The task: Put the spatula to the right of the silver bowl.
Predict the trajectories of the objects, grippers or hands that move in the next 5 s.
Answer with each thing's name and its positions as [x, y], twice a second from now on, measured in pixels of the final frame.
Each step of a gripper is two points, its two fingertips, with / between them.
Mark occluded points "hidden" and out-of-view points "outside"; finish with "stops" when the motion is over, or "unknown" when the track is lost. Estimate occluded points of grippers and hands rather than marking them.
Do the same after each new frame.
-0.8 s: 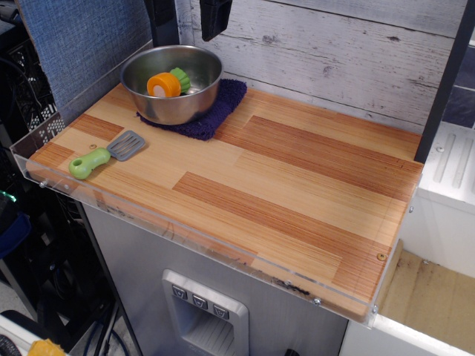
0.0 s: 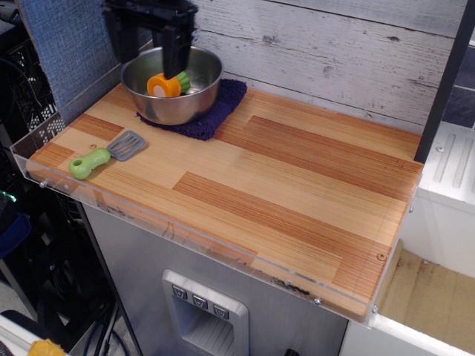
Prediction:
spatula with green handle and grey blade: [108, 154] [108, 154] [108, 154] [107, 153] [105, 151] [96, 118] [155, 124] [215, 131] [238, 129] [247, 133] [251, 140]
black robot gripper: [128, 60]/[173, 76] [101, 97]/[142, 113] [75, 134]/[112, 150] [64, 154]/[96, 168] [64, 164]/[91, 174] [55, 137]/[82, 145] [121, 146]/[148, 154] [187, 155]/[215, 162] [213, 154]/[239, 158] [222, 157]/[248, 161] [216, 157]/[256, 165]

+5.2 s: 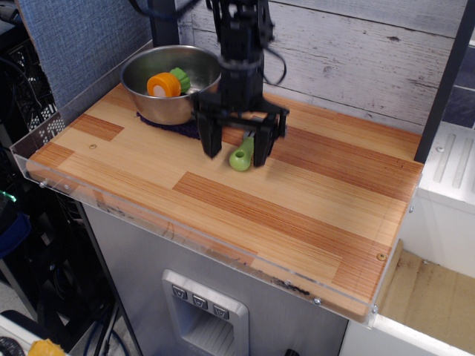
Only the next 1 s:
black robot gripper: [212, 156]/[259, 166] [177, 88]/[230, 99] [151, 61]/[200, 73]

